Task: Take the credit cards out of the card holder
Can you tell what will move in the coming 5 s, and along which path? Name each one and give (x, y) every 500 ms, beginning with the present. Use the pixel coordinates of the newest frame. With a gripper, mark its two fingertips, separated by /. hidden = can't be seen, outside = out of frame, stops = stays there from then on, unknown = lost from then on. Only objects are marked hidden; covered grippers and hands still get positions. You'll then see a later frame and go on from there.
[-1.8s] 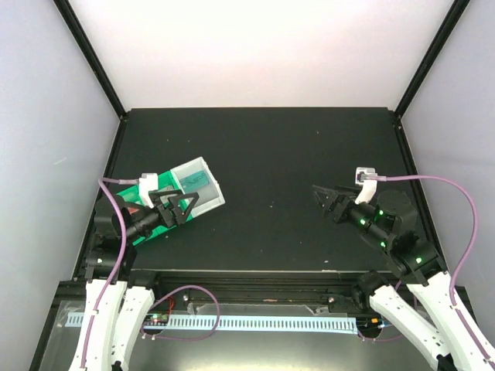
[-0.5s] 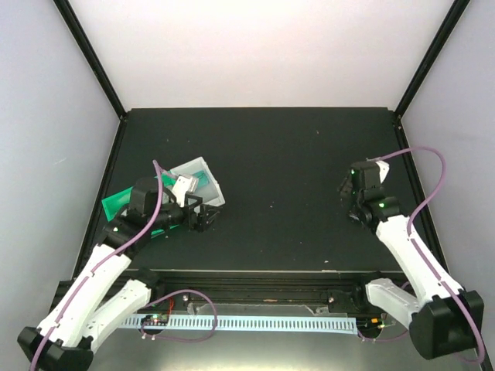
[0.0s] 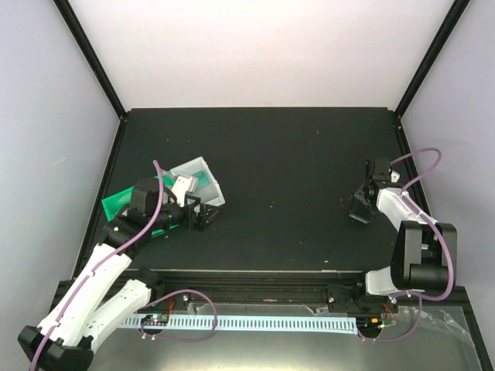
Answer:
black card holder: (364, 206) (364, 206) (364, 206) (364, 206) (362, 206) (348, 203) (324, 206) (303, 216) (285, 226) stops
right gripper: (355, 195)/(367, 209) (350, 193)/(367, 207) (328, 199)/(352, 209) (344, 191)/(363, 208) (355, 184)/(367, 207) (344, 180)/(352, 205) (319, 185)/(327, 206) (300, 193)/(307, 215) (282, 201)/(288, 223) (281, 206)/(290, 225) (280, 211)/(291, 228)

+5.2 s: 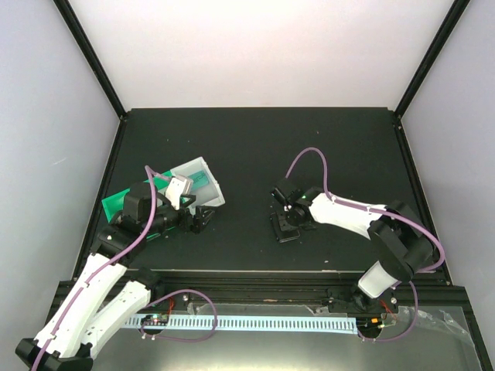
black card holder: (285, 226) (285, 226) (285, 226) (285, 226) (283, 226) (276, 225) (260, 223) (246, 223) (240, 226) (240, 233) (242, 239)
left gripper: (217, 208)/(211, 216) (217, 206)/(211, 215) (217, 206)/(211, 215) (217, 206)/(211, 215) (216, 205)/(211, 213) (219, 208)/(215, 215) (231, 218)/(227, 222) (240, 220)/(238, 223) (238, 219)/(237, 222) (237, 225)/(236, 228) (237, 230)/(236, 233)
right gripper: (279, 214)/(292, 230) (278, 211)/(291, 227) (277, 215)/(292, 230) (276, 216)/(292, 231) (276, 217)/(290, 230) (273, 218)/(282, 228) (263, 219)/(266, 224) (251, 220)/(252, 223) (248, 222)/(248, 225) (256, 228)/(256, 231) (261, 233)/(262, 236)

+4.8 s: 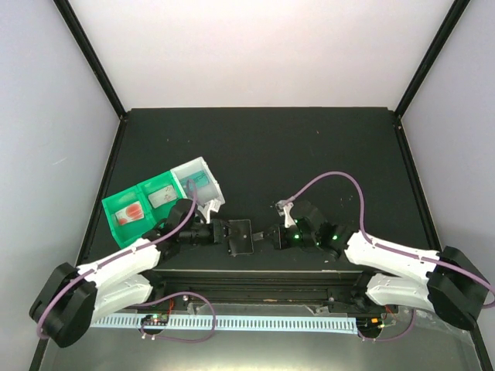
black card holder: (241, 237) (244, 240) (245, 243) (241, 243) (246, 242) stops
left gripper: (237, 230)/(237, 233) (237, 230)/(236, 234) (237, 232)/(237, 237) (238, 239)/(237, 242) (234, 239)/(233, 242) (238, 234)/(236, 237) (243, 234)/(242, 237) (242, 236)/(242, 239) (239, 239)/(239, 242) stops
right gripper: (262, 233)/(263, 237) (259, 233)/(260, 236) (255, 232)/(256, 235) (254, 231)/(255, 234) (265, 232)/(266, 236) (275, 238)/(275, 242) (266, 235)/(266, 238) (263, 240)/(264, 243) (263, 244)/(263, 248) (260, 243)/(261, 246) (257, 243)/(258, 246)

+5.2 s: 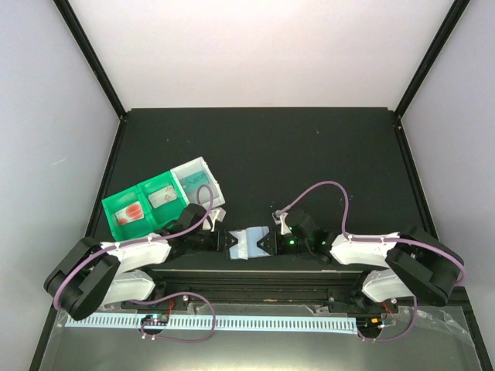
left gripper: (238, 240)/(237, 243) (238, 240)/(237, 243) (236, 236)/(235, 239) (229, 233)/(228, 237) (237, 237)/(237, 241) (238, 242)/(237, 245) (239, 244)/(238, 248) (239, 245)/(238, 248) (240, 243)/(239, 246) (237, 242)/(236, 245) (235, 244)/(234, 247)
right gripper: (256, 243)/(257, 246) (251, 241)/(251, 244) (243, 239)/(244, 243) (237, 237)/(237, 240) (252, 236)/(253, 240) (256, 237)/(257, 241) (255, 238)/(256, 241) (253, 239)/(254, 243) (246, 238)/(246, 242) (248, 238)/(248, 241) (256, 236)/(256, 240)

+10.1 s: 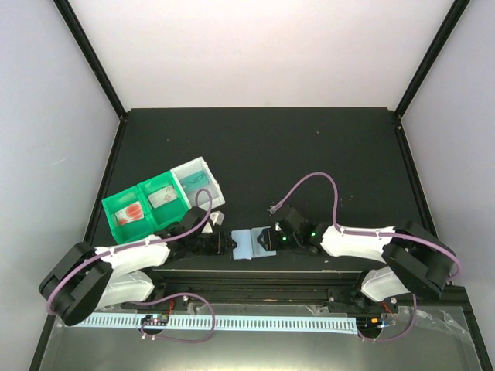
right gripper: (257, 238)/(258, 241) (251, 238)/(252, 242) (245, 239)/(245, 242) (239, 238)/(240, 241) (248, 232)/(248, 235) (259, 238)/(260, 241) (257, 237)/(258, 241) (254, 238)/(254, 241) (251, 237)/(251, 241) (246, 238)/(247, 241) (242, 241)/(243, 244)

